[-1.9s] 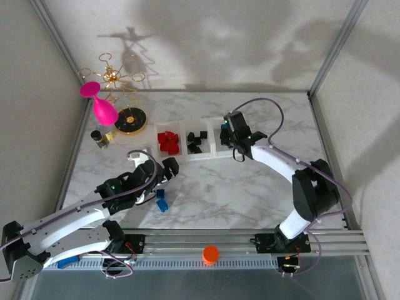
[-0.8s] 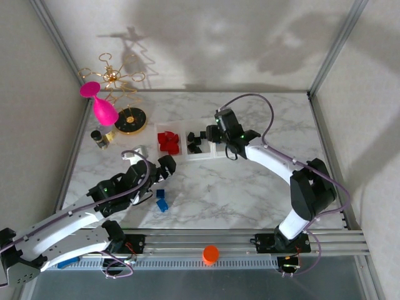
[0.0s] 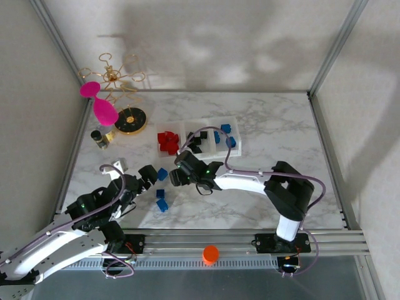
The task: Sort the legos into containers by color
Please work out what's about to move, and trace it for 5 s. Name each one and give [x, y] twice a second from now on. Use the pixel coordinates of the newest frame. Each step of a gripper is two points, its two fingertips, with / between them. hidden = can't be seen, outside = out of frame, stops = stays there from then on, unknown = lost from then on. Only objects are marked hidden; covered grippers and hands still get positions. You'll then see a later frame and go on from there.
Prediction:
blue lego brick: [162, 174] hidden hidden hidden hidden hidden hidden hidden [227, 135] stops
robot's left gripper: [133, 179]/[151, 168] [128, 180]/[146, 168] [127, 181]/[145, 169] [127, 181]/[146, 169] [133, 175]/[153, 164] [147, 167]/[168, 157] [151, 165]/[171, 155] [149, 165]/[168, 155] [137, 171]/[156, 161] [127, 177]/[146, 165] [125, 179]/[144, 166]
robot's right gripper: [174, 176]/[188, 171] [155, 179]/[171, 171] [154, 177]/[167, 169] [159, 176]/[167, 171] [179, 152]/[188, 149] [220, 127]/[229, 127] [218, 125]/[230, 125] [210, 125]/[227, 125] [177, 162]/[194, 157] [156, 196]/[173, 187] [154, 192]/[170, 185]

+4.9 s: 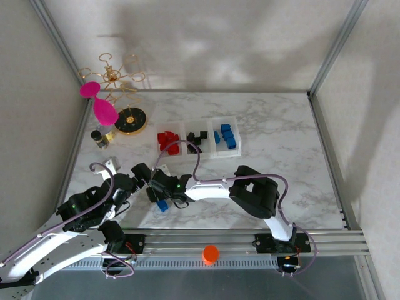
robot's left gripper: [125, 178]/[144, 166] [126, 179]/[145, 167] [128, 178]/[147, 166] [144, 174]/[164, 164] [157, 169]/[178, 161] [161, 167]/[182, 160] [153, 166]/[173, 158] [136, 175]/[155, 165] [125, 181]/[144, 169] stops
robot's right gripper: [153, 192]/[169, 185] [166, 191]/[176, 187] [171, 188]/[176, 185] [195, 157]/[202, 156] [222, 133]/[228, 134] [220, 129]/[232, 129] [202, 142]/[217, 140] [170, 191]/[187, 182] [155, 208]/[172, 197] [161, 206]/[173, 198] [165, 203]/[171, 199]

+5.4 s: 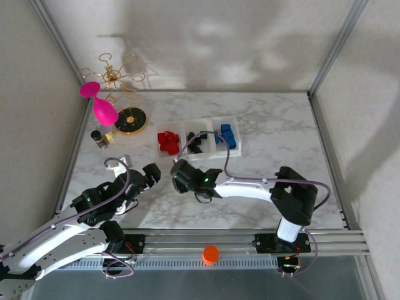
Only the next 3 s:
robot's left gripper: [134, 178]/[154, 167] [148, 170]/[169, 161] [155, 164]/[177, 156] [138, 153]/[160, 143] [99, 159]/[119, 146] [109, 150]/[131, 143] [110, 145]/[132, 139]
robot's right gripper: [177, 181]/[183, 178] [213, 140]/[219, 140] [220, 126]/[231, 126] [243, 109]/[266, 113] [284, 144]/[304, 154] [270, 146]/[291, 150] [269, 144]/[290, 148]

